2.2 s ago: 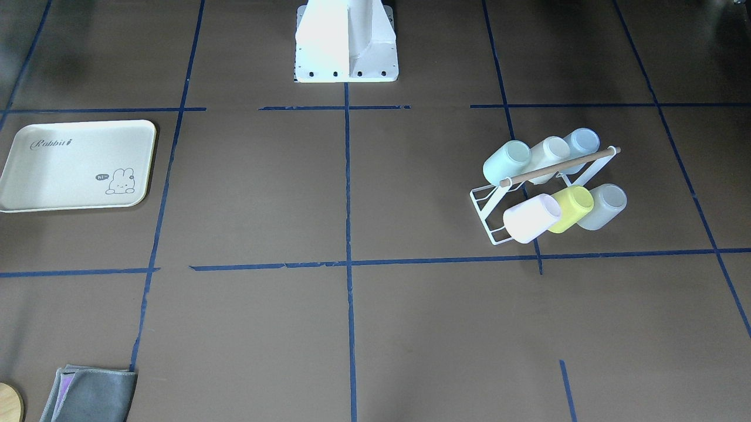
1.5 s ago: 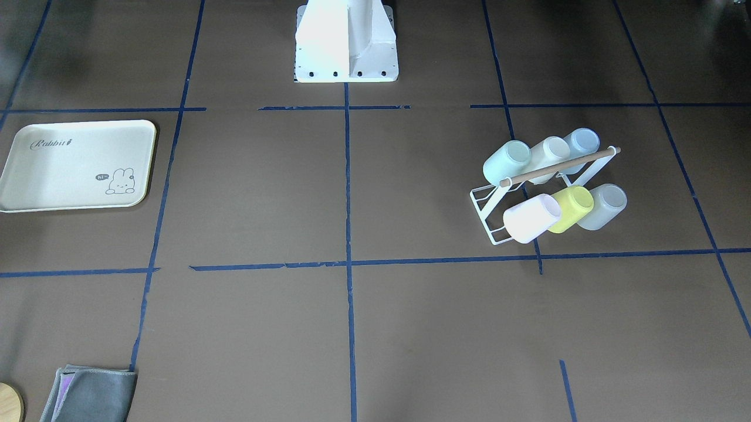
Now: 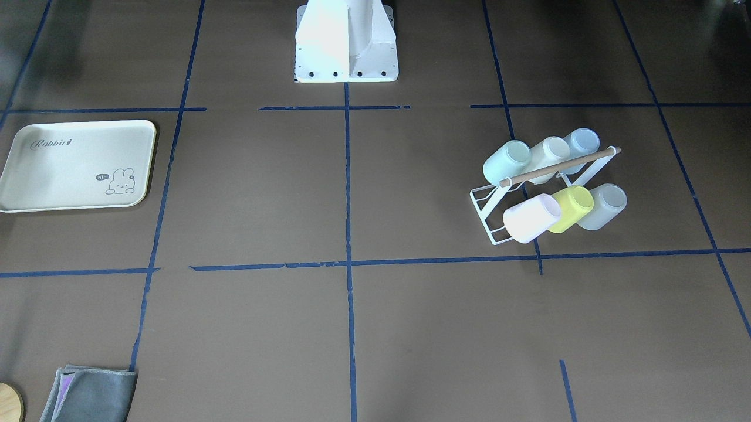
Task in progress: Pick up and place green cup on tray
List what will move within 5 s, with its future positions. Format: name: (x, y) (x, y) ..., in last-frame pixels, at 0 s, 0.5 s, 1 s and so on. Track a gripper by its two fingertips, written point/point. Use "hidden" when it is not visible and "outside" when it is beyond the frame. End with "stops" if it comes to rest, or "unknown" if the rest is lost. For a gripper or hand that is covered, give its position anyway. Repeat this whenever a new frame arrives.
white rabbit tray: (77, 165) (77, 165) (77, 165) (77, 165) (80, 166) (86, 167) (111, 170) (175, 176) (268, 175) (317, 176) (336, 178)
robot's right gripper: outside outside (14, 165)/outside (25, 165)/outside (22, 168)/(7, 169) (16, 169)/(14, 169) (35, 171)/(33, 172) (107, 180)/(105, 180) (200, 180)/(198, 180) (270, 173)/(268, 173) (288, 170)/(285, 170)

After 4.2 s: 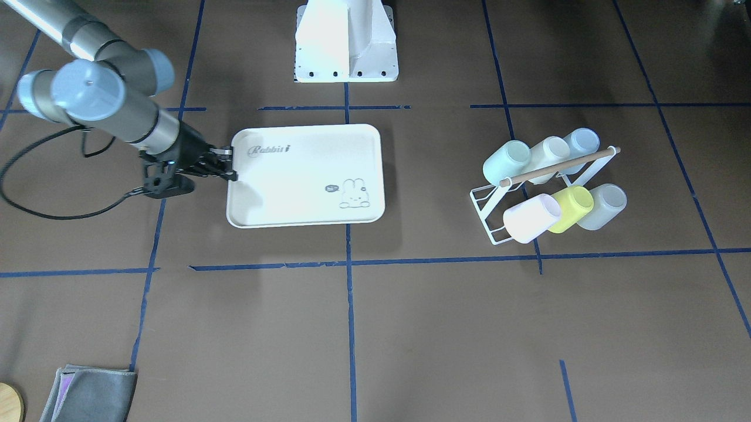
white rabbit tray: (306, 175) (325, 177) (344, 178) (354, 179) stops
robot's left gripper: outside outside outside outside outside/(725, 116) (727, 112)/(677, 99) (668, 122)/(617, 106) (559, 122)/(514, 101) (514, 133)/(472, 112) (494, 142)/(468, 122) (481, 149)/(484, 129)
robot's right gripper: (233, 178)/(232, 178) (282, 171)/(280, 171) (288, 170)/(284, 170) (275, 174)/(261, 174) (200, 177)/(162, 175) (107, 168)/(68, 169) (71, 163)/(30, 164) (58, 160)/(17, 161) (30, 156)/outside (5, 151)/outside outside

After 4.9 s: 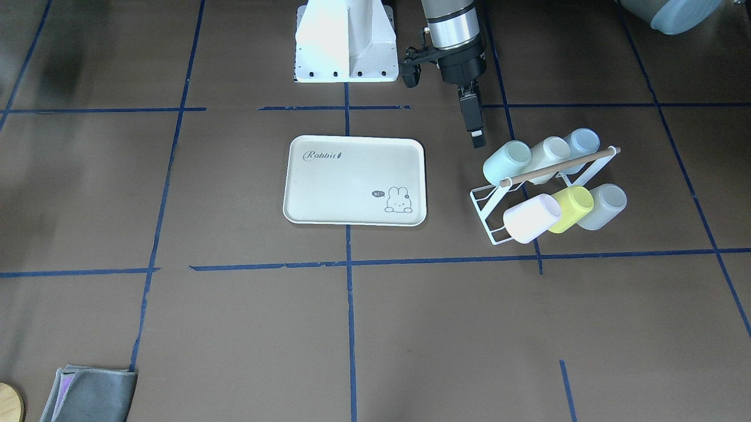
robot's left gripper: (480, 146)/(479, 125) (475, 163)/(497, 141) (477, 164)/(503, 142) (480, 163)/(505, 141) (482, 167)/(507, 145) (489, 174)/(514, 151) (493, 180)/(518, 156) (496, 182)/(520, 158) (499, 184)/(523, 161) (504, 185)/(523, 166) (511, 181)/(529, 163)

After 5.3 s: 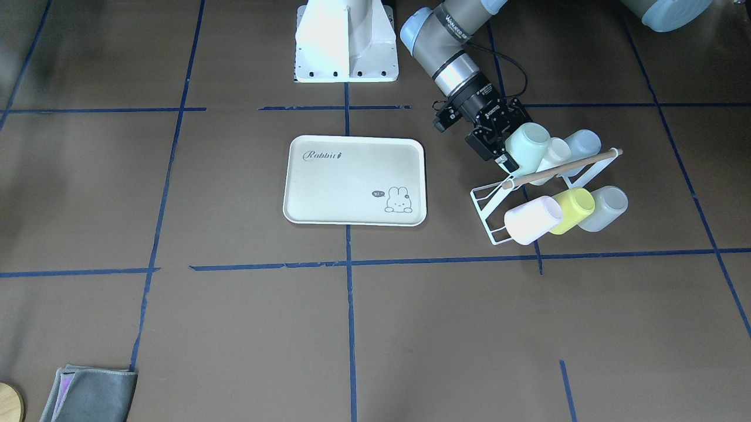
mint green cup: (526, 148) (491, 142) (457, 136) (423, 129) (397, 147) (374, 163) (362, 164) (350, 165) stops
robot's left gripper: (518, 170)/(536, 152) (515, 147)/(534, 133) (485, 131)/(488, 125) (433, 138)/(413, 133) (391, 168)/(366, 159) (385, 176)/(358, 166) (374, 176)/(348, 167) (361, 177)/(335, 167) stops

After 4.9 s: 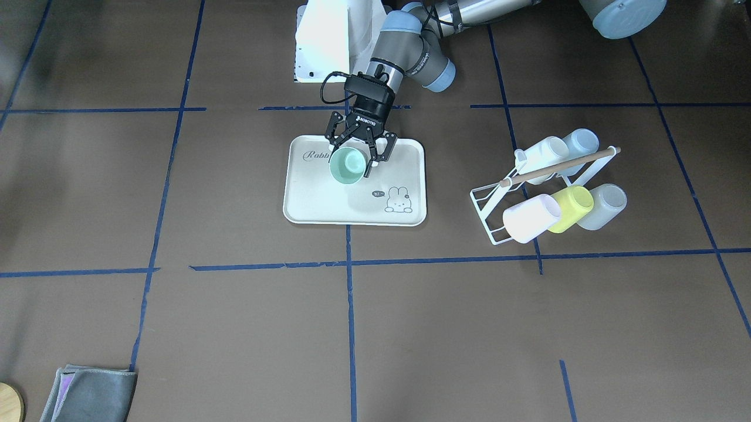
mint green cup: (347, 165) (346, 171) (344, 176) (343, 181) stops
robot's left gripper: (364, 177)/(332, 165) (366, 176)/(331, 163) (362, 167)/(324, 151) (354, 136)/(312, 116) (412, 161)/(361, 148) (486, 207)/(429, 196) (610, 221)/(551, 210) (733, 190)/(676, 184) outside/(745, 146) outside outside

